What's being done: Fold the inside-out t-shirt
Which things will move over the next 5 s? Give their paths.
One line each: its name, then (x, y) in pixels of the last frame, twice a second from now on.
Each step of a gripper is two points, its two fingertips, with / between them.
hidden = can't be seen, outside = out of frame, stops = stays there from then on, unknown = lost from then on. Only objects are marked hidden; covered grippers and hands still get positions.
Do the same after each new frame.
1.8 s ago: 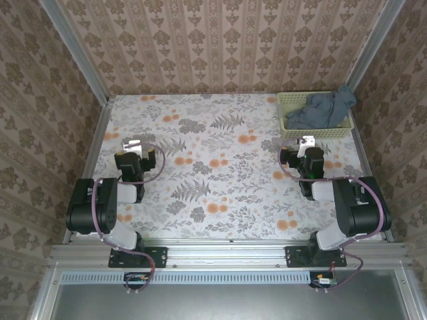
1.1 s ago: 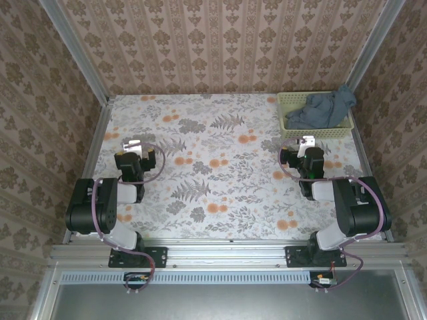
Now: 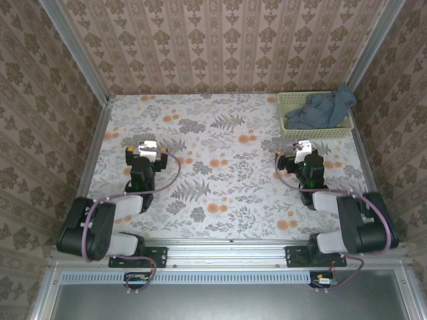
blue-grey t-shirt: (322, 111) (322, 111) (322, 111) (322, 111) (318, 110) (310, 108) (284, 116) (231, 139) (217, 151) (213, 159) (209, 167)
robot's left gripper: (134, 147)/(159, 148) (126, 146)/(151, 137) (131, 167)/(153, 156) (154, 164)/(176, 160) (159, 162)/(181, 158) (159, 157)/(181, 154) (159, 156)/(182, 154) (153, 161)/(176, 158) (158, 175)/(181, 172) (160, 183)/(177, 178) (169, 162)/(170, 162)
robot's right gripper: (280, 151)/(303, 148) (287, 123)/(313, 123) (294, 106)/(319, 114) (309, 104)/(331, 111) (315, 110)/(331, 116) (321, 104)/(322, 105) (307, 78)/(309, 78) (242, 101)/(244, 100) (240, 169)/(257, 163) (239, 182)/(256, 179) (256, 172)/(256, 172)

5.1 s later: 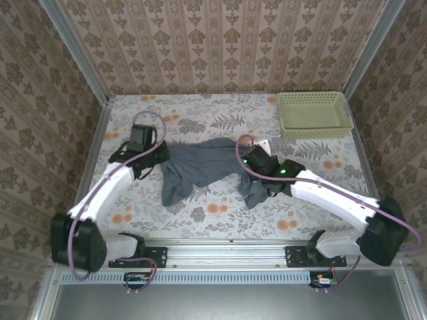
blue-grey t-shirt: (208, 169) (208, 171) (208, 173) (208, 173) (207, 172) (211, 162) (246, 139) (241, 136) (221, 161) stops
robot's left gripper: (165, 152)/(165, 152) (146, 145)/(147, 145) (150, 158)/(151, 157) (150, 159)/(150, 159) (150, 159)/(151, 159) (150, 133)/(150, 132) (171, 31)/(172, 31) (166, 82)/(166, 81) (158, 154)/(159, 154) (155, 163)/(156, 163) (160, 176)/(160, 176)
robot's right gripper: (259, 163)/(260, 163) (265, 148)/(274, 147) (258, 175)/(275, 173) (269, 187)/(280, 189) (270, 188)/(279, 190) (280, 161)/(281, 161) (336, 94)/(337, 94) (290, 133)/(290, 133) (221, 189)/(236, 182) (224, 122)/(238, 121) (211, 115)/(225, 114)

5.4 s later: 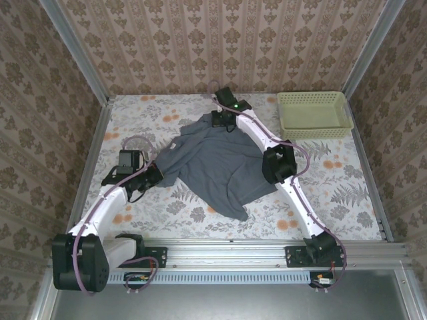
blue-grey t-shirt: (218, 163) (224, 170) (231, 178) (230, 178) (229, 179) (229, 179) (229, 179) (228, 177) (225, 168) (237, 161) (226, 158)
robot's left gripper: (160, 176)/(160, 176) (156, 169)/(156, 169) (170, 192)/(177, 191) (148, 192)/(163, 184) (158, 188)/(168, 183) (167, 185)/(167, 185) (165, 179)/(165, 179) (158, 172)/(158, 172) (130, 140)/(130, 140) (108, 120)/(108, 120) (143, 105)/(144, 105)
robot's right gripper: (217, 121)/(218, 121) (258, 111)/(259, 111) (279, 184)/(290, 187) (276, 162)/(289, 166) (273, 168)/(285, 171) (278, 166)/(278, 166) (266, 164)/(276, 165) (274, 162)/(274, 162) (320, 122)/(320, 122) (376, 108)/(377, 108) (298, 73)/(299, 73)

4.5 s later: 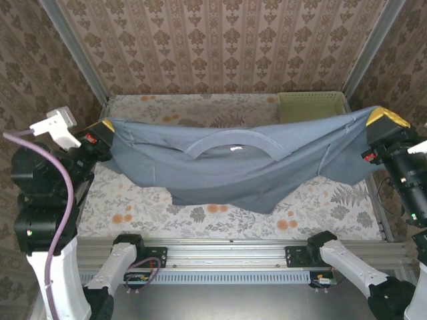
blue-grey t-shirt: (237, 161) (226, 158) (220, 156) (220, 157) (220, 157) (220, 157) (220, 157) (221, 153) stops
robot's left gripper: (108, 120)/(108, 120) (144, 106)/(144, 105) (146, 105)/(157, 97) (156, 159)/(173, 151) (160, 184)/(177, 178) (160, 183)/(177, 177) (163, 183)/(180, 178) (179, 178)/(197, 179) (207, 175)/(223, 183) (219, 174)/(235, 184) (220, 172)/(232, 179)
robot's right gripper: (376, 107)/(377, 107) (297, 73)/(298, 73) (264, 86)/(280, 88) (241, 148)/(258, 144) (232, 206)/(247, 197) (237, 207)/(240, 205) (240, 203)/(240, 202) (251, 176)/(251, 176) (252, 161)/(252, 161) stops

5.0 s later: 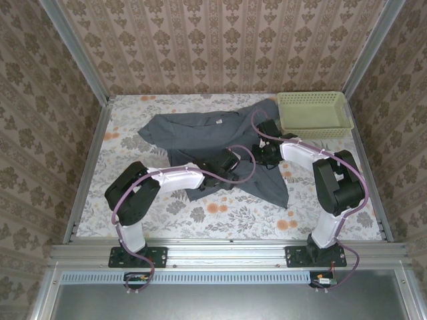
blue-grey t-shirt: (222, 150) (222, 150) (222, 150) (222, 150) (222, 150) (220, 153) (219, 155) (216, 152) (214, 150) stops
robot's left gripper: (220, 172)/(232, 179) (217, 173)/(227, 180) (217, 178)/(228, 186) (217, 180)/(223, 184) (219, 174)/(219, 174) (221, 168)/(222, 168) (218, 173)/(218, 173) (215, 165)/(215, 165) (213, 149)/(213, 149) (227, 134)/(227, 134) (225, 117)/(225, 117)
robot's right gripper: (255, 160)/(256, 160) (253, 159)/(258, 160) (253, 156)/(263, 158) (257, 158)/(269, 160) (252, 173)/(264, 173) (222, 193)/(233, 186) (211, 192)/(221, 183) (210, 166)/(222, 159) (210, 154)/(223, 150) (204, 148)/(225, 145) (207, 148)/(227, 144)

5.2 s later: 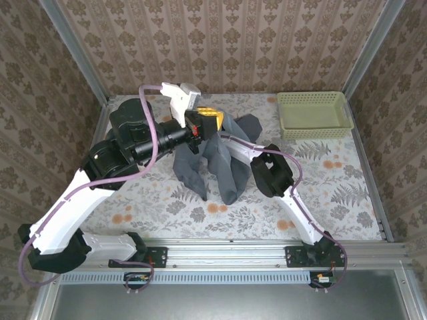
blue-grey t-shirt: (216, 151) (220, 153) (212, 167) (209, 172) (210, 175) (212, 180) (211, 179) (204, 176) (199, 181) (201, 176) (202, 178)
robot's left gripper: (222, 115)/(222, 115) (183, 93)/(184, 93) (153, 114)/(153, 114) (149, 154)/(150, 154) (151, 159)/(166, 153) (197, 168)/(213, 174) (198, 166)/(199, 166) (190, 149)/(190, 149) (180, 158)/(180, 158) (170, 159)/(183, 157) (198, 172)/(212, 174)
robot's right gripper: (212, 149)/(225, 145) (224, 161)/(225, 161) (221, 160)/(222, 160) (226, 162)/(226, 162) (225, 166)/(226, 165) (219, 168)/(220, 168) (215, 171)/(216, 171) (208, 181)/(209, 181) (222, 164)/(222, 164) (248, 164)/(249, 164) (247, 168)/(248, 168)

